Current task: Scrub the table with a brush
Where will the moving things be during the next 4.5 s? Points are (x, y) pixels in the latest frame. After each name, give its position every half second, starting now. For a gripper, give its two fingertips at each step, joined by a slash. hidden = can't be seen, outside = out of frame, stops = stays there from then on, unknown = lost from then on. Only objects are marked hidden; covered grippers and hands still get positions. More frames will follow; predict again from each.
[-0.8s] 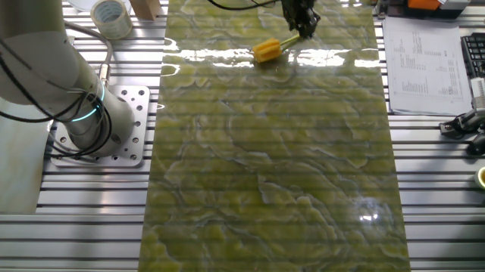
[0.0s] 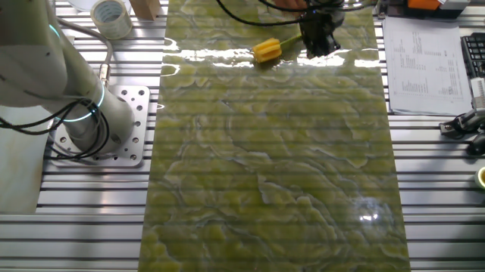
yellow sponge brush: (279, 46) (262, 31) (236, 28) (232, 17) (217, 1) (175, 3) (178, 3) (192, 1) stops
black robot gripper: (311, 58)/(334, 51) (313, 60)/(335, 52) (315, 63)/(330, 55) (318, 76)/(330, 69) (321, 102)/(337, 96) (320, 117)/(339, 111) (311, 122)/(335, 114) (311, 126)/(333, 123) (313, 129)/(333, 125) (314, 130)/(334, 126)

